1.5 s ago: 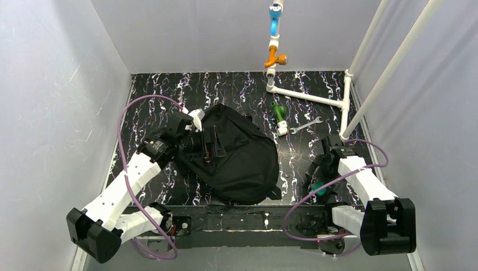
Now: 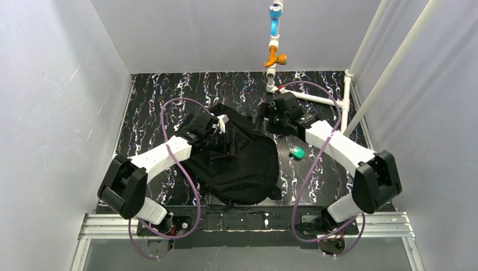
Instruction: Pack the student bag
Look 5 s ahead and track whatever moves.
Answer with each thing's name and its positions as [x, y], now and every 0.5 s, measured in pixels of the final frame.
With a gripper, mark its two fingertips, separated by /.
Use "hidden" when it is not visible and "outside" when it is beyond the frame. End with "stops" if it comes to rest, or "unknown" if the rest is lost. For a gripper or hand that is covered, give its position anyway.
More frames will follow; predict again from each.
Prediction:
black fabric bag: [231, 156] [229, 158] [228, 161] stops
left gripper: [224, 157]/[236, 155] [226, 154]/[238, 152] [228, 152]/[239, 150] [230, 149]/[240, 148] [222, 146]/[232, 145] [214, 143]/[224, 141] stops
right gripper: [258, 121]/[259, 130] [252, 129]/[254, 138] [246, 137]/[249, 146] [240, 145]/[244, 153] [258, 136]/[262, 144] [278, 124]/[284, 134] [287, 146]/[301, 151] [288, 156]/[302, 158] [278, 157]/[290, 159] [253, 154]/[263, 159] [229, 151]/[236, 159]

